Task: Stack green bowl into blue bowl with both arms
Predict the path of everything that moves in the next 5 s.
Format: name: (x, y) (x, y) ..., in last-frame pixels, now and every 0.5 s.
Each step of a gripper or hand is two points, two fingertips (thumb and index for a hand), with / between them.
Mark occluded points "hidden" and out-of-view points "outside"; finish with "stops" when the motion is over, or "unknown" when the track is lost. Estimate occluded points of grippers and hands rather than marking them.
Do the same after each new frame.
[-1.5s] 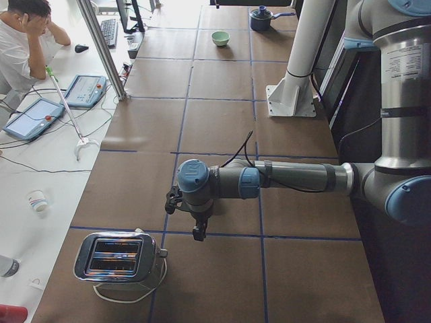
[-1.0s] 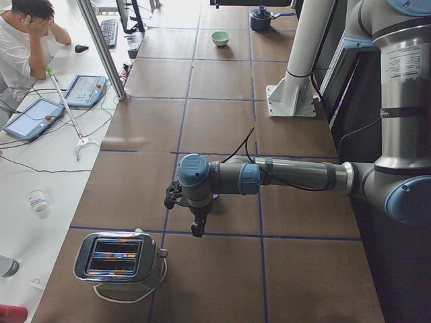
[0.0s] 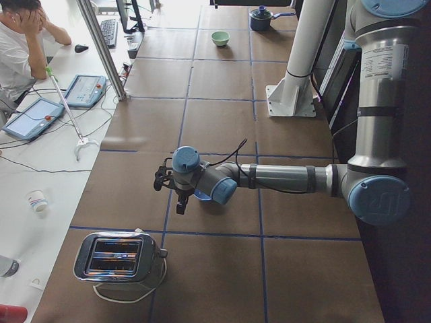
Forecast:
blue bowl: (205, 190) (205, 190) (205, 187) (201, 145) (197, 108) (201, 102) (204, 96) stops
hand on the left: (13, 15)/(26, 10) (14, 16)/(27, 12) (15, 16)/(27, 13) (14, 13)/(23, 9) (13, 11)/(19, 5) stops
hand on the right: (38, 15)/(38, 8) (40, 16)/(39, 10) (41, 17)/(41, 11) (35, 13)/(34, 7) (30, 11)/(27, 3) (29, 11)/(25, 4) stops
robot's left gripper: (184, 210)/(189, 190) (201, 208)/(203, 190) (203, 201)/(204, 196) (193, 164)/(193, 163) (201, 113)/(201, 112) (207, 99)/(207, 98) (208, 102)/(208, 101) (207, 106)/(206, 97) (190, 131)/(195, 117) (182, 192)/(190, 172) (188, 205)/(195, 183)

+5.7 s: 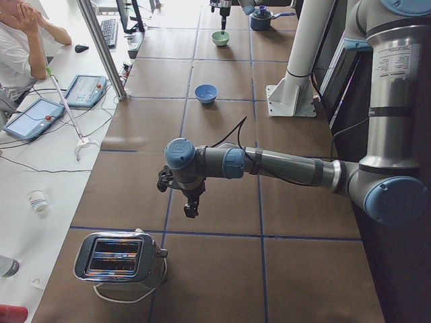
green bowl: (220, 38) (216, 39) (212, 39) (207, 51) (204, 72) (205, 86) (206, 90) stops
robot's left gripper: (196, 213)/(202, 191) (203, 222)/(209, 199) (205, 229)/(210, 205) (205, 229)/(210, 205) (204, 228)/(209, 204) (204, 228)/(209, 204) (203, 228)/(208, 204) (203, 229)/(208, 204) (203, 230)/(208, 206) (204, 233)/(209, 208) (208, 238)/(212, 213)
robot's right gripper: (225, 36)/(224, 32) (223, 39)/(223, 37) (219, 39)/(219, 39) (207, 43)/(207, 42) (209, 70)/(210, 69) (211, 84)/(211, 83) (212, 87)/(212, 86) (210, 87)/(211, 85) (196, 71)/(199, 65) (190, 34)/(190, 27) (205, 10)/(203, 5)

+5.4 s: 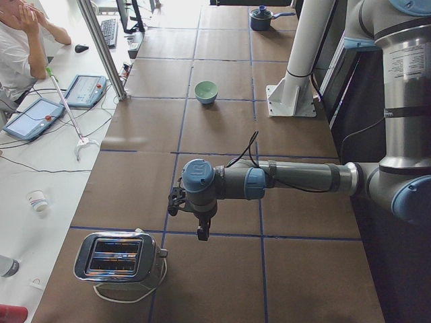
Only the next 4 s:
hand on the left: (15, 15)/(21, 6) (20, 17)/(25, 9) (25, 18)/(29, 12) (28, 19)/(32, 15) stops
hand on the right: (30, 13)/(24, 5) (33, 14)/(28, 8) (35, 15)/(33, 10) stops

